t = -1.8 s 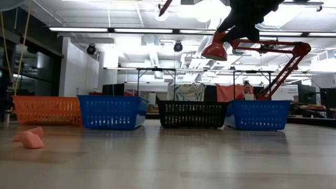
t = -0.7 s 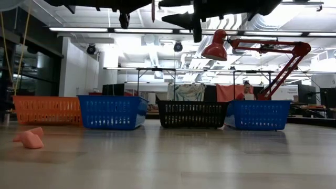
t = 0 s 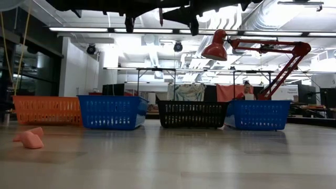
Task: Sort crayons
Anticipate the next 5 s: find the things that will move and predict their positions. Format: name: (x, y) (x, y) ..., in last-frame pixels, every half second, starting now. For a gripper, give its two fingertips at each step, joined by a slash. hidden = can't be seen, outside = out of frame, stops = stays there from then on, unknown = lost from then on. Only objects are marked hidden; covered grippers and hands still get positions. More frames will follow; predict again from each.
red crayon: (161, 12) (160, 11) (167, 13) (202, 26) (242, 50) (246, 82) hidden hidden hidden hidden hidden
robot's left gripper: (160, 4)/(160, 4) (160, 4)/(160, 4) (151, 13)/(152, 6) (132, 15)/(133, 5) (134, 19)/(135, 9) (132, 26)/(133, 15) (130, 30)/(131, 21) stops
robot's right gripper: (159, 6)/(161, 16) (160, 13)/(160, 13) (162, 11)/(162, 11) (204, 28)/(204, 28) (243, 47)/(243, 47) (241, 76)/(241, 76) (246, 102)/(246, 102) (245, 99)/(253, 104) (234, 92)/(238, 95) (234, 110)/(234, 110) (233, 110)/(233, 110)

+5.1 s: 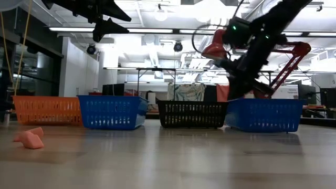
robot's left gripper: (129, 32)/(131, 22) (129, 32)/(131, 22) (128, 33)/(131, 23) (128, 33)/(131, 23) (128, 33)/(131, 23) (128, 34)/(130, 24) (126, 36)/(129, 27) (126, 37)/(129, 28) (126, 37)/(129, 28) (132, 24)/(134, 13) outside
robot's right gripper: (228, 105)/(228, 105) (221, 105)/(222, 105) (221, 112)/(230, 113) (225, 125)/(233, 125) (229, 126)/(230, 126) (230, 126)/(230, 126) (219, 96)/(219, 96) (200, 23)/(200, 23) outside (180, 12)/(180, 12) (146, 70)/(146, 70)

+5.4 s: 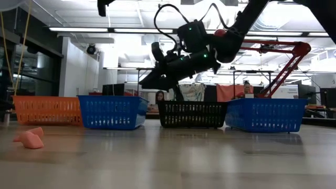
robot's left gripper: outside outside outside (139, 7)/outside (163, 13)/outside outside outside outside outside outside outside
robot's right gripper: (141, 83)/(142, 86) (138, 63)/(142, 76) (200, 51)/(204, 63) (210, 28)/(213, 42) (213, 37)/(216, 51) (226, 62)/(230, 73) (225, 61)/(229, 72) (224, 63)/(230, 73) (224, 63)/(230, 74) stops

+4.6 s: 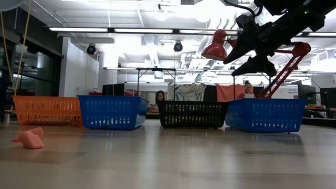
robot's left gripper: outside outside outside outside outside outside outside outside (146, 3)/(146, 3) (146, 6)/(146, 6) (127, 47)/(126, 46)
robot's right gripper: (224, 64)/(231, 75) (225, 65)/(232, 75) (225, 65)/(232, 76) (225, 65)/(232, 76) (226, 68)/(234, 78) (228, 70)/(236, 80) (218, 40)/(221, 56) outside/(196, 5) outside outside/(162, 3) (185, 2)/(187, 14)

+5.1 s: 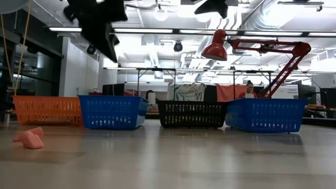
green crayon: hidden hidden hidden hidden hidden hidden hidden hidden hidden (213, 18) (246, 66)
robot's left gripper: (118, 59)/(116, 57) (121, 93)/(110, 92) (117, 111)/(106, 113) (114, 120)/(106, 123) (110, 110)/(110, 110) (126, 39)/(126, 39) outside outside outside (144, 5)/outside (133, 6)/outside
robot's right gripper: (192, 2)/(194, 14) (202, 4)/(205, 15) (203, 7)/(206, 18) (203, 7)/(206, 18) (203, 7)/(206, 18) (200, 3)/(203, 14) outside outside outside (193, 1)/(193, 2) (242, 72)/(242, 72)

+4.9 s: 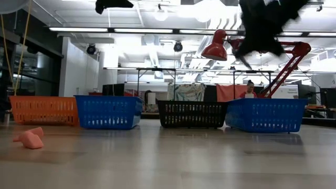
green crayon: (243, 59) (258, 93) hidden hidden hidden hidden hidden hidden hidden hidden hidden
robot's left gripper: (133, 5)/outside (134, 7)/outside (134, 7)/outside outside outside outside (103, 4)/(103, 4) (94, 9)/(94, 9) (95, 12)/(95, 12) stops
robot's right gripper: (234, 55)/(234, 55) (252, 93)/(253, 94) (244, 87)/(252, 94) outside/(225, 2) outside outside outside outside outside (256, 21)/(256, 21) (262, 41)/(262, 41)

